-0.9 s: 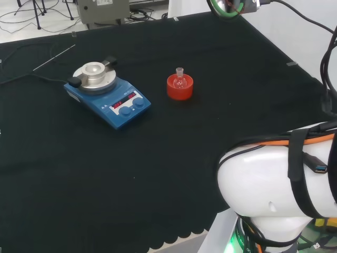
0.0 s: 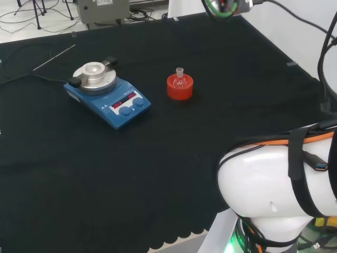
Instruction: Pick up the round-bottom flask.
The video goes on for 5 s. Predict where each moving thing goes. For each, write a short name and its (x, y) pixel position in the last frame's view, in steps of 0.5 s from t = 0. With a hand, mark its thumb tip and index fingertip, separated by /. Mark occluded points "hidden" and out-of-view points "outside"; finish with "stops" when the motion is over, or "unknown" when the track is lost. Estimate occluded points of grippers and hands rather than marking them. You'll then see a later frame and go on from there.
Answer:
robot hand: outside outside (199, 37)/(165, 11) (201, 47)/(172, 27) (200, 59)/(173, 42) (200, 63)/(174, 50) (202, 73)/(178, 63) (194, 77)/(171, 67) (191, 77)/(171, 68) (194, 79)/(175, 70) (193, 86)/(173, 77)

